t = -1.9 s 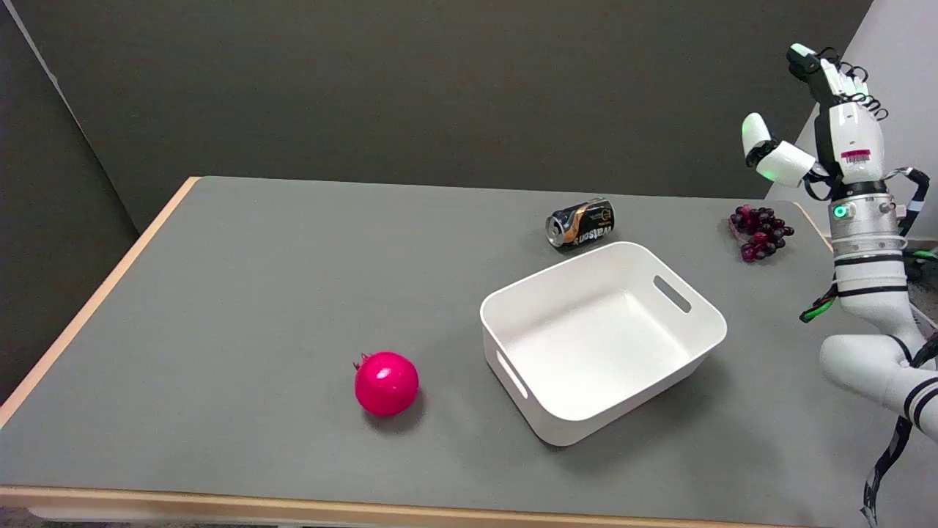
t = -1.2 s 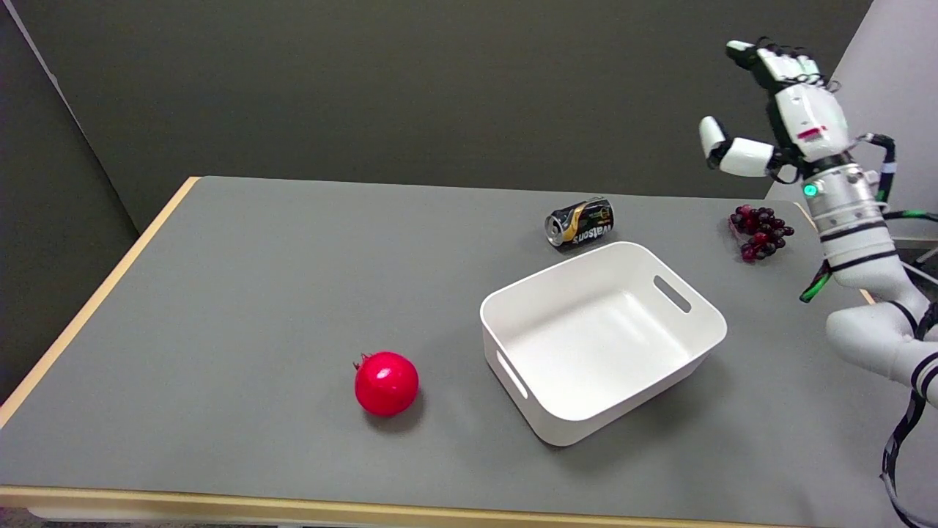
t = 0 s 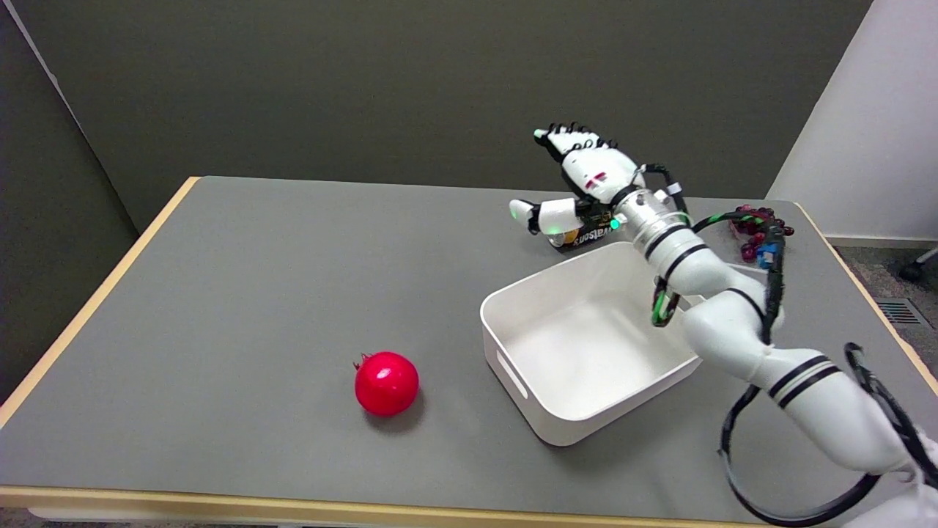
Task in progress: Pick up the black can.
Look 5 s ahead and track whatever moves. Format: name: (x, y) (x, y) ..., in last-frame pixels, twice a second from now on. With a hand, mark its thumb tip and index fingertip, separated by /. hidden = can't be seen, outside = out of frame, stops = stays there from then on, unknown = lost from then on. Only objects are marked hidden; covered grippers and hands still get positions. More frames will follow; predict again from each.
white robot hand: (511, 205)/(535, 135) (500, 189)/(532, 131) (516, 179)/(550, 132) (581, 175)/(629, 132) (592, 177)/(650, 138) (573, 199)/(635, 164) (553, 224)/(608, 191) (538, 219)/(592, 185) (541, 224)/(594, 194) (534, 222)/(583, 197) (536, 220)/(573, 198)

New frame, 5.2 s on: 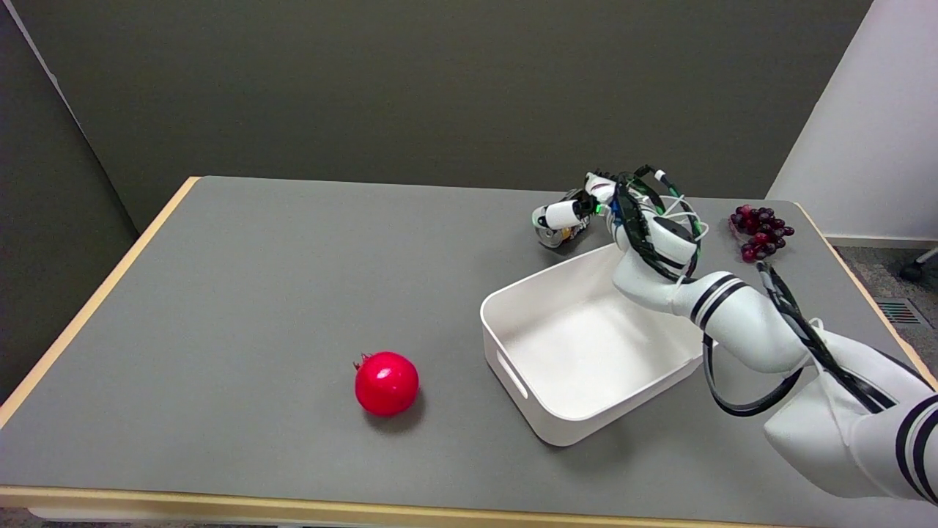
black can: (560, 221) (562, 222) (564, 223) (564, 223) (564, 223) (564, 223) (564, 223) (564, 223) (565, 226) (575, 228) (580, 205)
white robot hand: (538, 220)/(569, 198) (545, 218)/(582, 178) (550, 216)/(590, 161) (547, 217)/(581, 161) (543, 218)/(573, 161) (540, 221)/(566, 164) (538, 226)/(563, 170) (537, 231)/(560, 176) (543, 237)/(559, 184) (548, 244)/(558, 191) (551, 222)/(553, 170)

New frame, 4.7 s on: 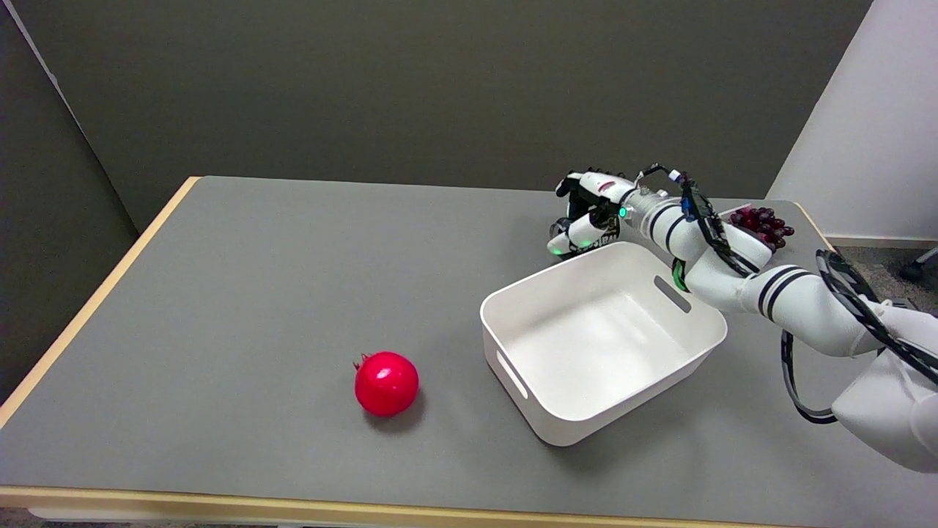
black can: (582, 229) (579, 189) (571, 167) (548, 210) (542, 210) (535, 211) stops
white robot hand: (550, 248)/(558, 194) (551, 205)/(549, 154) (560, 163)/(547, 116) (585, 134)/(568, 90) (571, 154)/(571, 84) (557, 174)/(574, 77) (526, 180)/(543, 94) (504, 184)/(516, 111) (504, 189)/(520, 125) (511, 201)/(528, 141) (516, 208)/(525, 161)

